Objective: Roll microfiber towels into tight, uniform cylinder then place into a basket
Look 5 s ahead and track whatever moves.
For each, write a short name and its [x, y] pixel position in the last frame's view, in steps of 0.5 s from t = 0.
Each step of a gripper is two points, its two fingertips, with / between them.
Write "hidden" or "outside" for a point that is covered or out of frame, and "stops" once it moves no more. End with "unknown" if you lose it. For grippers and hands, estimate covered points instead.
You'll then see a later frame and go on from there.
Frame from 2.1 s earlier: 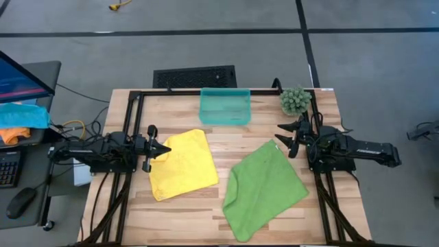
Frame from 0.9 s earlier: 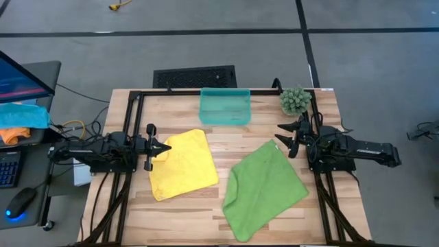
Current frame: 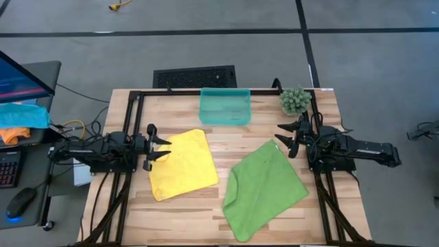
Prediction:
robot's left gripper: [172, 144]/[171, 151] [170, 141]/[169, 150] [171, 138]/[170, 146] [170, 150]/[170, 158] [162, 156]/[162, 164] [165, 156]/[165, 164] [166, 154]/[166, 161] [166, 155]/[166, 160] [165, 154]/[166, 159] [165, 155]/[165, 155] [153, 146]/[153, 146]

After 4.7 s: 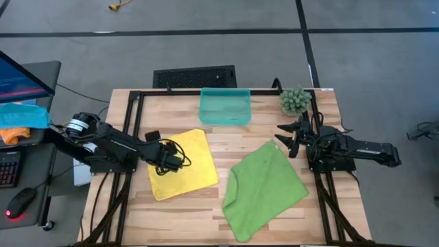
yellow microfiber towel: [182, 165] [182, 165] [181, 165] [181, 165] [181, 165] [181, 164] [181, 162] [181, 159] [181, 158] [184, 163] [189, 171]
robot's left gripper: [160, 149]/[160, 149] [151, 148]/[151, 148] [151, 147]/[152, 149] [150, 141]/[152, 147] [192, 160]/[192, 166] [195, 165]/[195, 170] [192, 160]/[193, 165] [194, 157]/[196, 161] [176, 173]/[178, 178] [175, 180]/[177, 185] [189, 191]/[189, 197]
robot's right gripper: [275, 135]/[277, 126] [275, 134]/[277, 127] [275, 142]/[275, 133] [282, 145]/[279, 135] [282, 149]/[278, 137] [272, 155]/[269, 142] [264, 152]/[262, 140] stops

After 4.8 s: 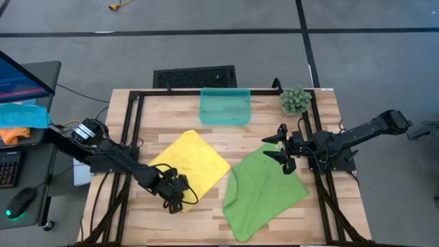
yellow microfiber towel: [189, 171] [189, 171] [189, 171] [187, 173] [184, 178] [184, 186] [184, 185] [182, 183] [178, 179] stops
robot's left gripper: [184, 193]/[184, 198] [194, 165]/[195, 171] [190, 152]/[190, 153] [182, 150]/[182, 150] [170, 164]/[170, 164] [175, 168]/[175, 168] [172, 158]/[172, 158] [163, 156]/[163, 156] [168, 154]/[168, 154] [198, 162]/[198, 162] [199, 165]/[199, 165]

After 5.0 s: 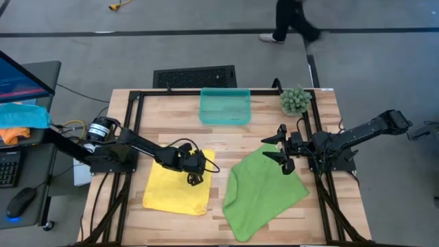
yellow microfiber towel: [180, 180] [183, 176] [186, 172] [188, 169] stops
robot's left gripper: [199, 165]/[199, 165] [205, 153]/[205, 153] [207, 150]/[207, 150] [190, 155]/[190, 155] [173, 174]/[173, 174] [171, 176]/[171, 176] [170, 177]/[171, 181] [165, 186]/[165, 196] [163, 197]/[162, 206] [160, 198]/[159, 207] [159, 195]/[158, 203]
robot's right gripper: [263, 153]/[261, 141] [263, 153]/[261, 141] [263, 153]/[261, 141] [263, 153]/[261, 141] [257, 156]/[255, 143] [227, 170]/[226, 156] [218, 190]/[215, 177] [210, 195]/[207, 182] [208, 197]/[205, 184] [212, 197]/[209, 184] [210, 196]/[208, 183]

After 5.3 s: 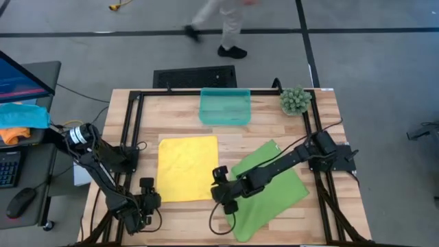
robot's left gripper: [159, 194]/[159, 202] [162, 194]/[162, 195] [164, 193]/[164, 194] [165, 192]/[165, 193] [166, 192]/[166, 192] [167, 199]/[167, 199] [160, 197]/[161, 197] [154, 166]/[154, 166] [158, 154]/[158, 154] [161, 151]/[161, 151] [163, 151]/[165, 155]
robot's right gripper: [214, 196]/[211, 184] [214, 198]/[212, 186] [216, 201]/[213, 189] [218, 198]/[216, 189] [217, 194]/[217, 194] [218, 198]/[218, 198] [219, 195]/[219, 194] [220, 161]/[220, 161] [219, 154]/[219, 154] stops

